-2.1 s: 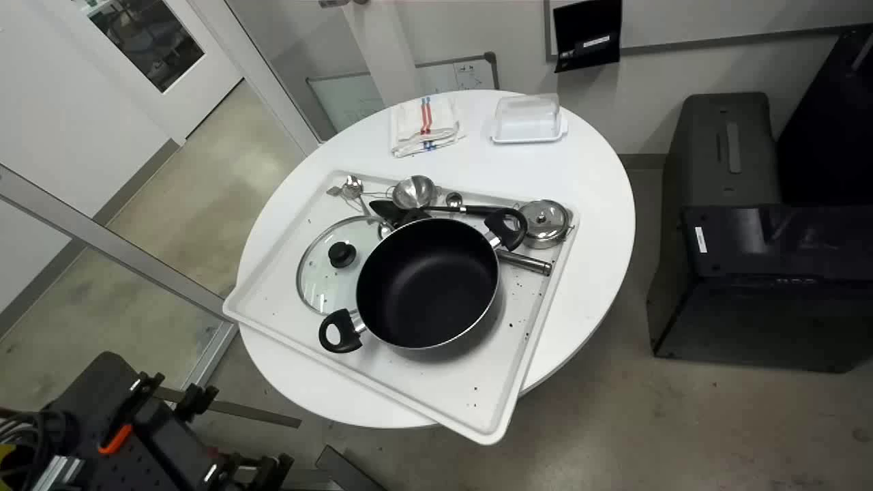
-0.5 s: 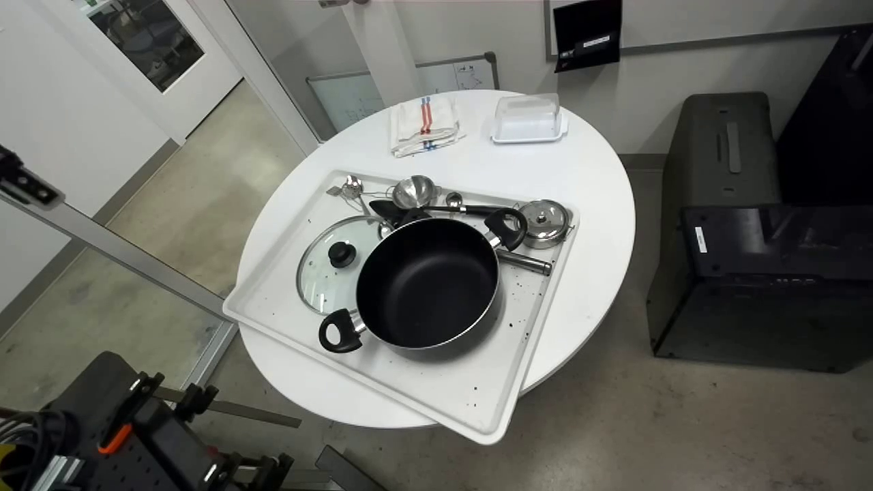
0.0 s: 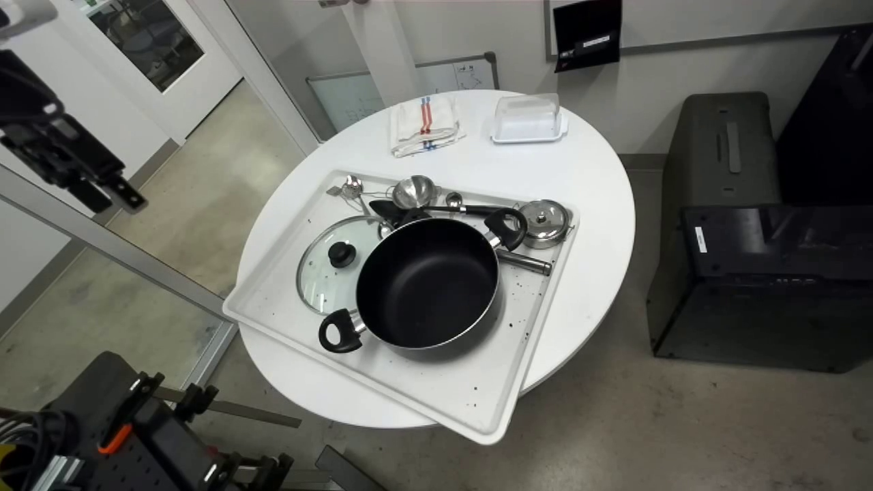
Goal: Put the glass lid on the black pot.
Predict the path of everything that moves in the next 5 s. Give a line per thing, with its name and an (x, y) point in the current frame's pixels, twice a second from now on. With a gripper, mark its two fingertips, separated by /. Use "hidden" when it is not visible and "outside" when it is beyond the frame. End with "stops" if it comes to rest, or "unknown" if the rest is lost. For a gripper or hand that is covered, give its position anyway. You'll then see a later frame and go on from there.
glass lid with black knob: (349, 266) (349, 266) (349, 266) (349, 266) (349, 266) (349, 266) (350, 265) (350, 265) (339, 261) (323, 254) (306, 244)
gripper: (141, 207)/(109, 208) (224, 209)/(187, 214) (294, 218)/(256, 222) (327, 228)/(291, 231) (343, 240)/(309, 245) (358, 249)/(325, 255) (356, 252)/(336, 255) (354, 251)/(337, 254) (346, 248)/(328, 251) (324, 239)/(305, 243) (309, 227)/(290, 232)

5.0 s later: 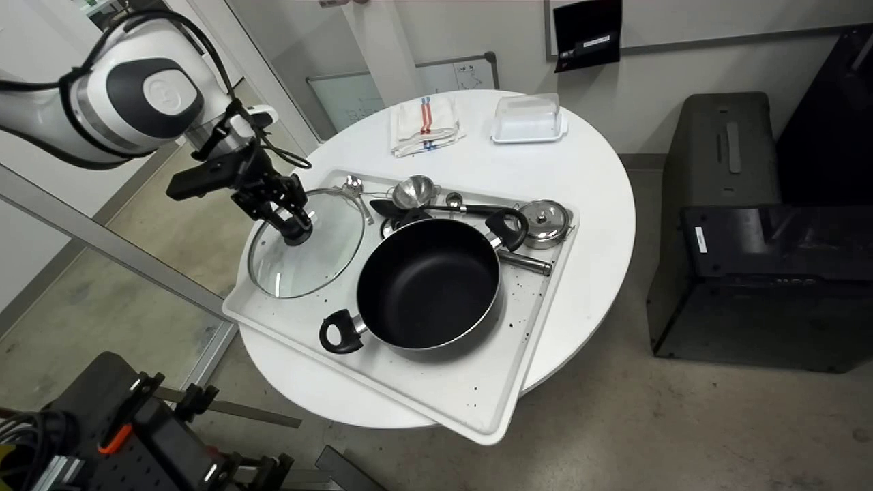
glass lid with black knob: (306, 244) (313, 232) (341, 237) (366, 252) (387, 264) (405, 271) (418, 273) (423, 275) stops
gripper: (309, 227)/(290, 232) (314, 215)/(295, 218) (343, 223)/(323, 221) (369, 239)/(350, 232) (390, 254)/(373, 242) (408, 264)/(394, 248) (422, 267)/(409, 250) (426, 271)/(413, 255) stops

